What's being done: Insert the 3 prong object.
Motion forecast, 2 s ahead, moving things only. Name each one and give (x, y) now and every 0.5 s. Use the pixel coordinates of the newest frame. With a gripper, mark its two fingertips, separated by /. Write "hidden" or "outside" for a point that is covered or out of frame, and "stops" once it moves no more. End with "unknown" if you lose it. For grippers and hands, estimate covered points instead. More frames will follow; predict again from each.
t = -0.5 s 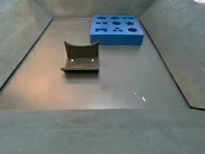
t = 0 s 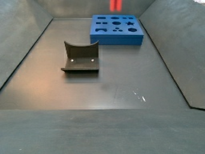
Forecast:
red three-prong object: (117, 0) (119, 12) (119, 16) (120, 19) (120, 25)
robot gripper: outside (111, 9)/(127, 10) (111, 14)/(127, 14) (113, 19)/(128, 19) (113, 25)/(127, 25)

